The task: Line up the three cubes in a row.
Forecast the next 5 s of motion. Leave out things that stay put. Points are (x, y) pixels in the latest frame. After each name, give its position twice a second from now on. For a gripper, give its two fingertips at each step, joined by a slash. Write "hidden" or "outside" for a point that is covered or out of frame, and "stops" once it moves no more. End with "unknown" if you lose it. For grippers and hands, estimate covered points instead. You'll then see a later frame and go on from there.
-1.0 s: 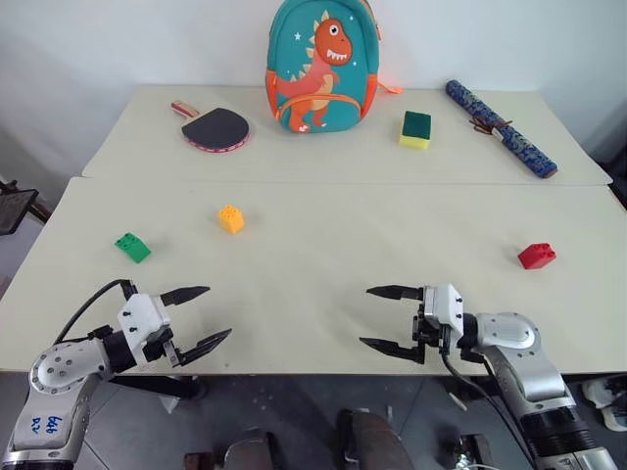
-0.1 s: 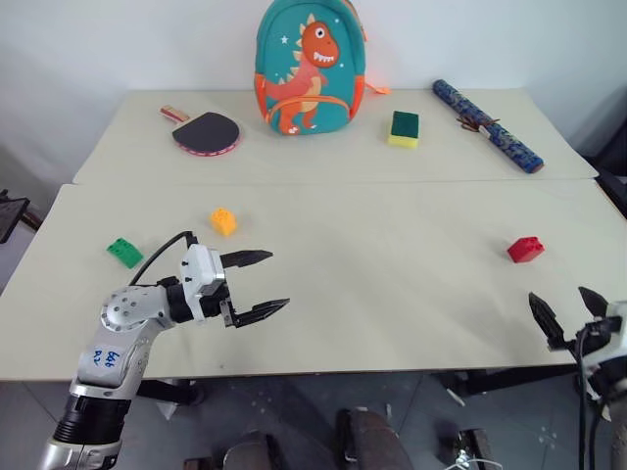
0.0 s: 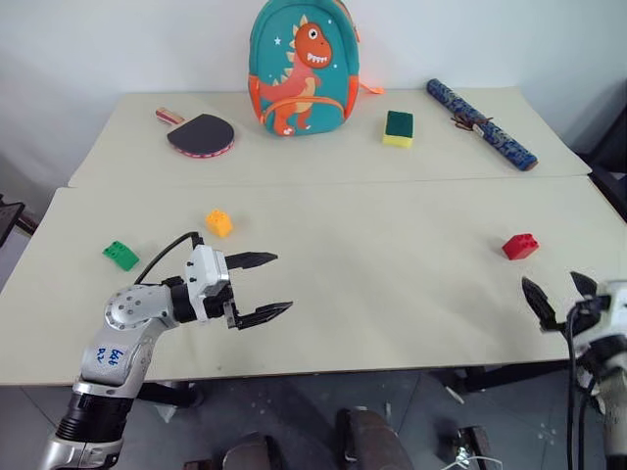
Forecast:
red toy block: (520, 246) (527, 249) (431, 268) (357, 285) (357, 285) (360, 285) stops
green toy block: (121, 256) (125, 253) (116, 258) (121, 254) (124, 252) (128, 250) (128, 249) (138, 242) (189, 235) (308, 271) (314, 283)
yellow toy block: (218, 223) (223, 221) (215, 223) (220, 221) (223, 220) (227, 220) (227, 220) (231, 218) (230, 218) (237, 218) (230, 219)
left gripper: (278, 257)/(293, 303) (273, 264)/(289, 310) (262, 260)/(279, 305) (247, 275)/(265, 316) (130, 290)/(171, 306) (41, 310)/(91, 302) (101, 250)/(134, 240) (126, 234)/(156, 229) (176, 234)/(196, 232) (308, 258)/(313, 281) (306, 270)/(309, 292)
right gripper: (571, 271)/(522, 277) (543, 242)/(509, 245) (431, 256)/(425, 277) (352, 271)/(354, 293) (379, 232)/(377, 279) (387, 248)/(388, 302) (386, 254)/(389, 306) (383, 258)/(387, 311) (394, 263)/(396, 314) (423, 272)/(420, 319) (420, 272)/(414, 321)

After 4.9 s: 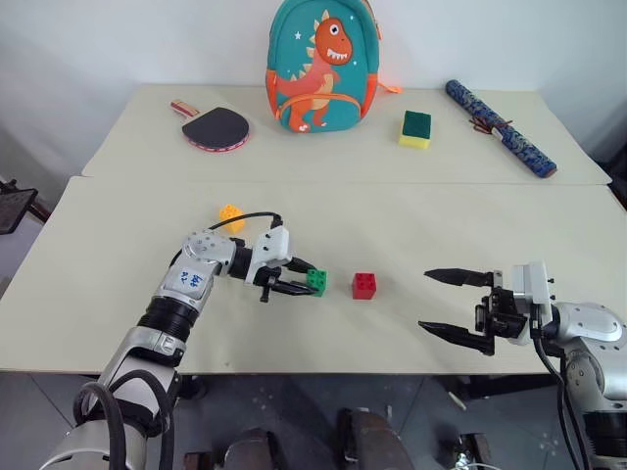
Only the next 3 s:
yellow toy block: (231, 218) (226, 219) (234, 218) (235, 217) (228, 226) (232, 253) (254, 268)
left gripper: (317, 270)/(319, 291) (259, 267)/(267, 294) (160, 274)/(188, 294) (167, 235)/(199, 253) (215, 213)/(235, 230) (233, 239)/(243, 257) (260, 256)/(264, 278)
right gripper: (424, 273)/(418, 322) (403, 266)/(398, 315) (390, 249)/(384, 301) (391, 243)/(382, 296) (394, 248)/(383, 300) (397, 253)/(385, 306) (405, 264)/(396, 318)

